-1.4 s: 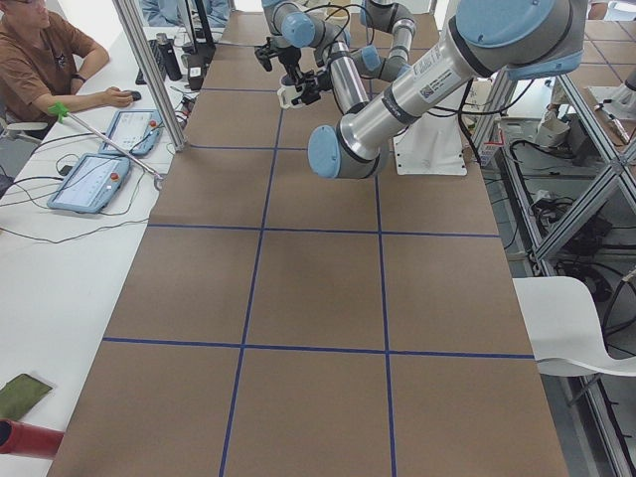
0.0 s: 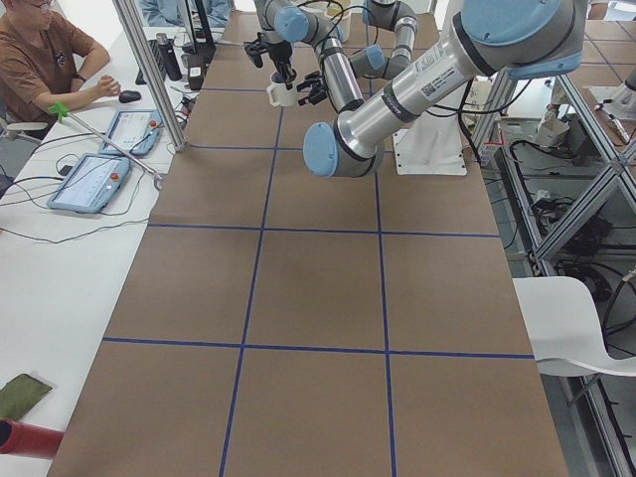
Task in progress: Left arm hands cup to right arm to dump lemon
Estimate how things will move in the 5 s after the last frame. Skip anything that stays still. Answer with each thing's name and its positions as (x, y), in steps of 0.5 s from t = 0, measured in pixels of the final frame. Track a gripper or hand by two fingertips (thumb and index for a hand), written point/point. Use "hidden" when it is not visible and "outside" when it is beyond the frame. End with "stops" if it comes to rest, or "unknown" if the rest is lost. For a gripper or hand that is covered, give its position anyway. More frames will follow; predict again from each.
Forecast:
white mug: (283, 92) (276, 113) (269, 133) (272, 182) (279, 230) (283, 246) (288, 262) (289, 265) (290, 271) stops
hand on the right: (113, 81)/(119, 84) (88, 54)/(90, 54) (63, 27)/(62, 23) (55, 21)/(53, 15) stops
hand on the left: (72, 93)/(68, 100) (58, 66)/(60, 66) (45, 38)/(53, 32) (42, 31)/(51, 24) stops
robot's left gripper: (289, 89)/(289, 89) (273, 85)/(272, 85) (271, 122)/(271, 122) (274, 186)/(274, 185) (281, 239)/(281, 238) (287, 264)/(287, 263) (288, 268)/(288, 267) (289, 270)/(289, 269) (289, 274)/(290, 263) (290, 259)/(294, 233) (287, 266)/(293, 238)
robot's right gripper: (299, 103)/(297, 89) (301, 101)/(298, 88) (295, 100)/(292, 87) (284, 92)/(281, 79) (285, 75)/(281, 63) (294, 53)/(288, 42) (304, 33)/(297, 23) (312, 29)/(306, 21) (313, 26)/(308, 18) (312, 21)/(308, 13) (319, 14)/(315, 6)

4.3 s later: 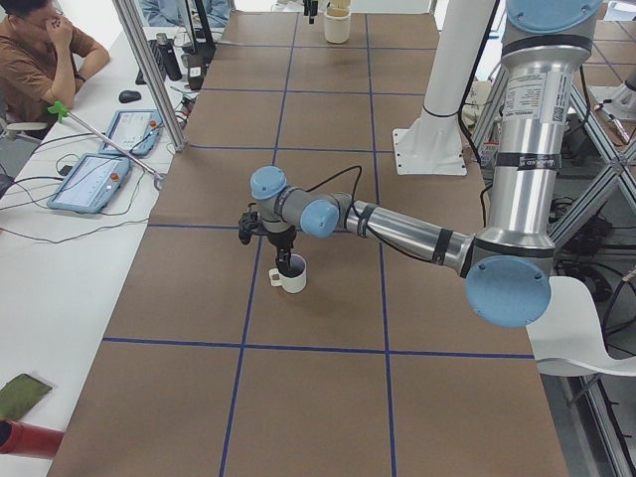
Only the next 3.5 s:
hand on the right: (55, 22)/(53, 16) (55, 22)/(53, 15) (55, 22)/(53, 15) (54, 21)/(52, 14) (54, 20)/(52, 13) (67, 27)/(68, 20) (80, 33)/(84, 28) (93, 40)/(100, 35)
hand on the left: (42, 32)/(51, 25) (42, 32)/(51, 24) (42, 32)/(51, 24) (41, 31)/(50, 22) (41, 30)/(50, 20) (59, 35)/(68, 27) (77, 41)/(85, 34) (95, 46)/(103, 41)
robot's left gripper: (288, 271)/(290, 250) (291, 255)/(296, 228) (278, 292)/(285, 261) (283, 326)/(285, 292) (288, 331)/(289, 297) (289, 329)/(289, 294) (291, 329)/(290, 294) (299, 330)/(296, 295)
robot's right gripper: (312, 24)/(307, 16) (315, 18)/(311, 10) (321, 10)/(318, 2) (325, 8)/(323, 1) (327, 9)/(326, 1) stops

